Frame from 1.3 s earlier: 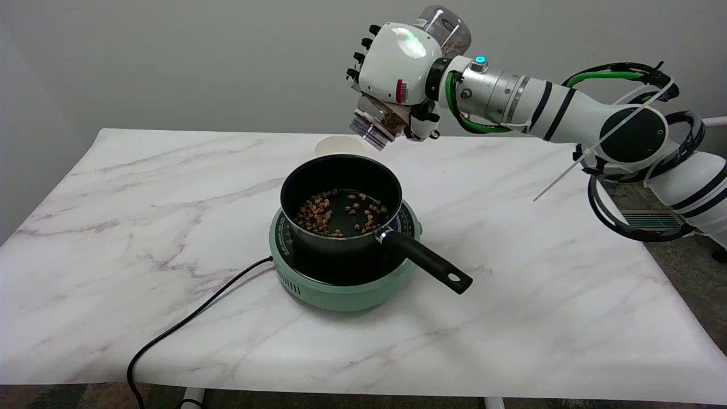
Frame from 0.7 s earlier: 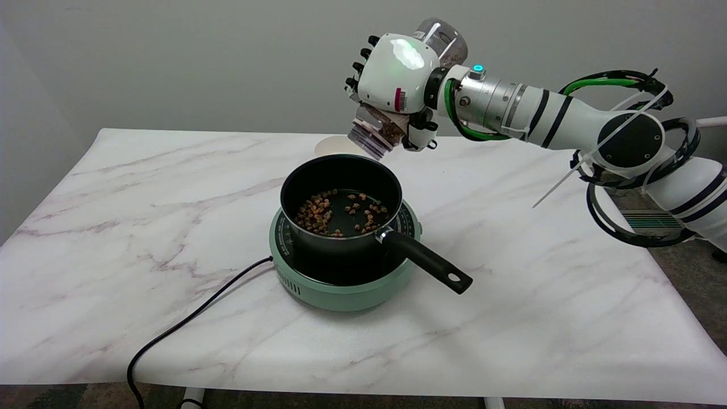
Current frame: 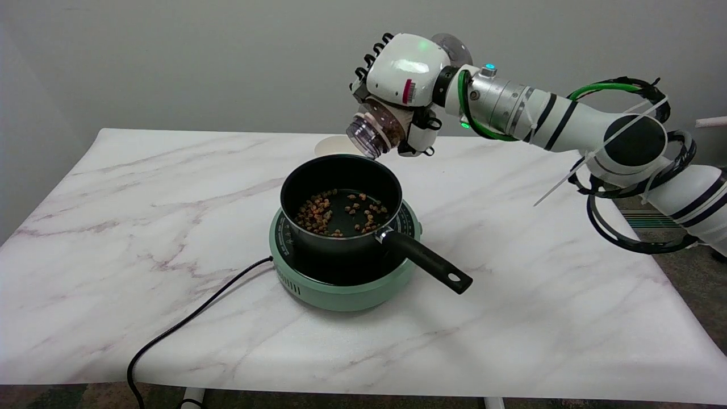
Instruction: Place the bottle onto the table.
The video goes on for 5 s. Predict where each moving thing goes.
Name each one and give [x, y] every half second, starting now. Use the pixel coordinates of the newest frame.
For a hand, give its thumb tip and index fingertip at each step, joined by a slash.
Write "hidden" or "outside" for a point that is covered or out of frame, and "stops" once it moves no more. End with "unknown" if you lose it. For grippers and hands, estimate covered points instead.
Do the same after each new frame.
clear plastic bottle: [410, 95] [424, 93] [457, 92] [503, 103] [537, 119] [550, 131] [554, 139] [543, 147] [533, 155] [531, 159] [530, 162]
five-fingered robot hand: [402, 151]/[366, 108] [408, 145]/[387, 92] [431, 134]/[427, 78] [465, 131]/[480, 75] [497, 135]/[525, 85] [515, 136]/[544, 97] [524, 136]/[551, 107] [516, 139]/[542, 114] [507, 142]/[533, 122] [502, 148]/[530, 126] [500, 153]/[530, 129]

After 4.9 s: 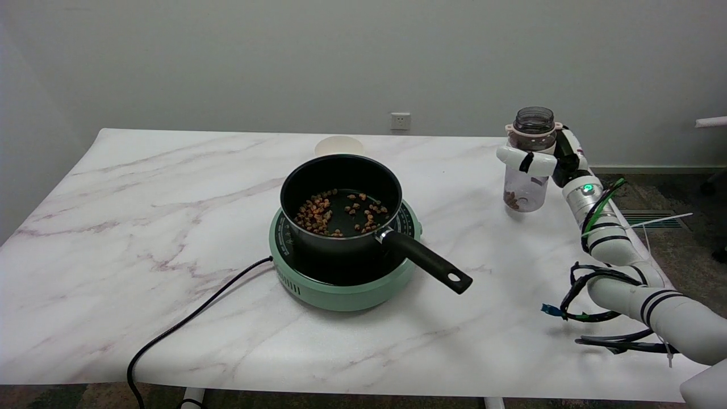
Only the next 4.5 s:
clear plastic bottle: [529, 161] [533, 164] [537, 169] [542, 177] [543, 182] [545, 182] [548, 183] stops
five-fingered robot hand: [499, 152]/[528, 128] [504, 155]/[534, 132] [509, 158]/[539, 137] [515, 165]/[544, 145] [519, 172]/[545, 148] [519, 186]/[540, 140] [523, 195]/[539, 137] [534, 199]/[549, 140] [551, 205]/[562, 145] [571, 214]/[577, 149]

